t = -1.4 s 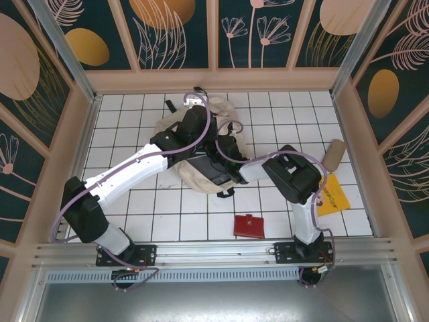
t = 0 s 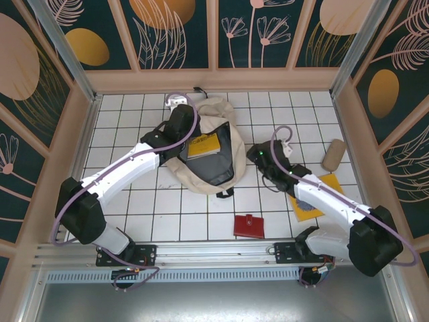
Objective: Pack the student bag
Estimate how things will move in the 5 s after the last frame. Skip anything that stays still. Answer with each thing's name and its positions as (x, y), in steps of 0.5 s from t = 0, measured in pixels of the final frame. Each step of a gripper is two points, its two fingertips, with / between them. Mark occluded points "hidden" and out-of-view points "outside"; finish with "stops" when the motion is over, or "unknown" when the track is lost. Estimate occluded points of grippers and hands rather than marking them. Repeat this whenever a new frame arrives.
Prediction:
yellow book: (317, 197) (317, 197) (311, 187) (302, 175) (294, 163) (293, 162) (280, 166) (278, 168) (276, 167) (276, 166) (273, 164)
robot's left gripper: (188, 118)/(188, 118) (173, 120)/(198, 118) (173, 121)/(198, 118) (176, 122)/(201, 120) (179, 120)/(204, 118) (188, 125)/(211, 123) (222, 131)/(241, 129) (254, 152)/(267, 150) (256, 163)/(268, 161) (254, 167)/(265, 165) (255, 168)/(265, 165)
robot's right gripper: (253, 152)/(267, 165) (293, 166)/(306, 180) (282, 177)/(293, 191) (271, 148)/(281, 159) (284, 138)/(296, 150) (299, 151)/(313, 167) (278, 165)/(290, 182) (289, 169)/(298, 177) (287, 171)/(295, 177) (285, 170)/(293, 176) (284, 169)/(290, 174)

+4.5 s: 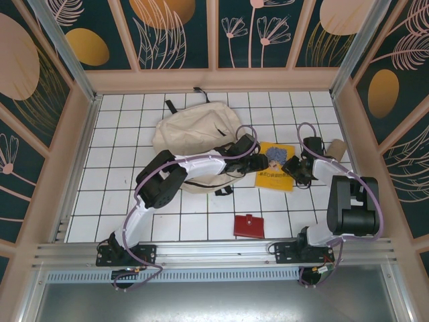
yellow book: (276, 166) (273, 164) (271, 161) (264, 158) (252, 158) (250, 157) (249, 155) (241, 140) (220, 104) (215, 105) (214, 102)
robot's left gripper: (254, 167)/(265, 164) (255, 168)/(265, 165) (257, 162)/(267, 160) (251, 154)/(260, 151) (232, 157)/(244, 152) (229, 161)/(241, 158) (238, 161)/(243, 159) (234, 147)/(237, 146) (213, 117)/(214, 116) (212, 120)/(213, 118) (209, 118)/(209, 117)
robot's right gripper: (285, 170)/(293, 176) (284, 169)/(290, 174) (282, 168)/(287, 173) (268, 166)/(273, 171) (259, 165)/(264, 169) (257, 165)/(262, 169) (256, 164)/(261, 169) (258, 148)/(268, 156) (237, 130)/(242, 142) (223, 120)/(222, 134) (227, 112)/(223, 122)

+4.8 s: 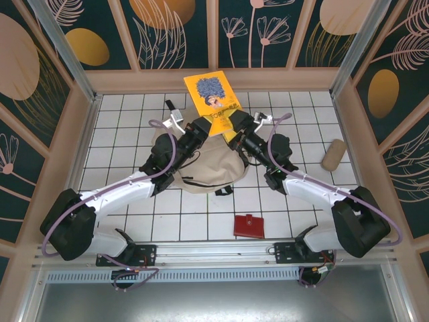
yellow book: (214, 103) (214, 101) (231, 112) (264, 128) (280, 138) (281, 143) (282, 147) (256, 155) (234, 157) (219, 146) (205, 136)
robot's left gripper: (210, 119)/(211, 117) (208, 118)/(209, 116) (197, 133)/(208, 123) (192, 161)/(210, 161) (218, 169)/(231, 170) (223, 173)/(224, 173) (223, 153)/(223, 153) (214, 128)/(214, 128) (216, 123)/(216, 123) stops
robot's right gripper: (226, 112)/(222, 125) (224, 116)/(223, 120) (235, 125)/(236, 126) (276, 141)/(278, 143) (280, 152)/(282, 154) (280, 155)/(282, 156) (281, 158)/(283, 160) (259, 172)/(261, 173) (244, 171)/(245, 172) (229, 158)/(230, 159) (215, 143)/(216, 145)

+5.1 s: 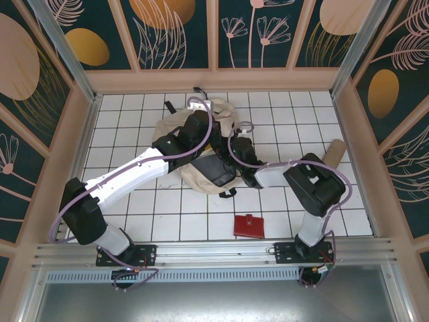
robot's left gripper: (215, 124)/(215, 124) (214, 124)/(214, 124) (213, 123)/(213, 123) (192, 130)/(211, 127) (168, 163)/(180, 157) (175, 159)/(183, 154) (176, 158)/(183, 154) (176, 159)/(183, 155) (182, 161)/(182, 161) (180, 152)/(180, 152) (181, 153)/(181, 153)
robot's right gripper: (212, 139)/(214, 141) (208, 133)/(212, 140) (217, 148)/(227, 160) (252, 154)/(263, 165) (239, 151)/(251, 155) (207, 167)/(220, 165) (202, 170)/(214, 168) (202, 173)/(214, 172) (202, 173)/(213, 172) (192, 175)/(201, 173) (186, 175)/(195, 174)

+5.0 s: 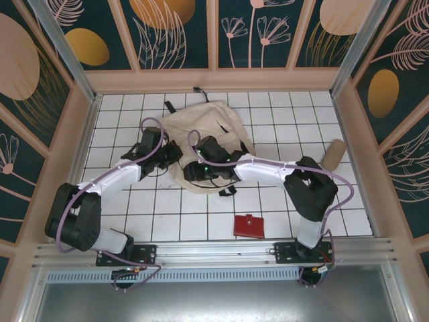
robot's left gripper: (181, 153)/(181, 153) (181, 153)/(181, 153) (181, 152)/(181, 152) (180, 152)/(180, 152) (172, 154)/(181, 150) (174, 170)/(181, 165) (179, 166)/(179, 166) (179, 165)/(179, 165) (178, 164)/(178, 164) (175, 164)/(175, 164) (175, 161)/(175, 161)
robot's right gripper: (186, 175)/(195, 174) (188, 180)/(195, 180) (189, 179)/(190, 178) (193, 178)/(193, 178) (194, 186)/(194, 186) (193, 184)/(193, 184) (195, 185)/(195, 185) (188, 184)/(192, 184) (190, 184)/(190, 184) (196, 186)/(196, 186) (207, 185)/(207, 185)

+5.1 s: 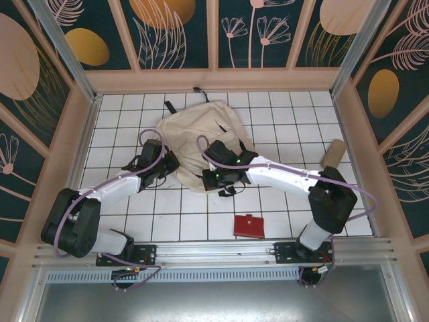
beige backpack: (204, 147) (204, 147) (201, 148) (200, 148) (197, 145) stops
robot's left gripper: (175, 161)/(175, 161) (165, 158)/(173, 153) (174, 172)/(180, 166) (176, 167)/(176, 167) (164, 149)/(165, 148) (161, 167)/(169, 159) (170, 173)/(175, 168) (168, 177)/(175, 170) (171, 175)/(175, 170) stops
robot's right gripper: (207, 184)/(207, 184) (193, 182)/(193, 182) (187, 177)/(187, 177) (186, 173)/(186, 173) (176, 157)/(176, 157) (185, 174)/(185, 174) (182, 183)/(182, 183) (183, 182)/(183, 182) (182, 181)/(182, 181) (188, 180)/(188, 179) (196, 178)/(196, 178)

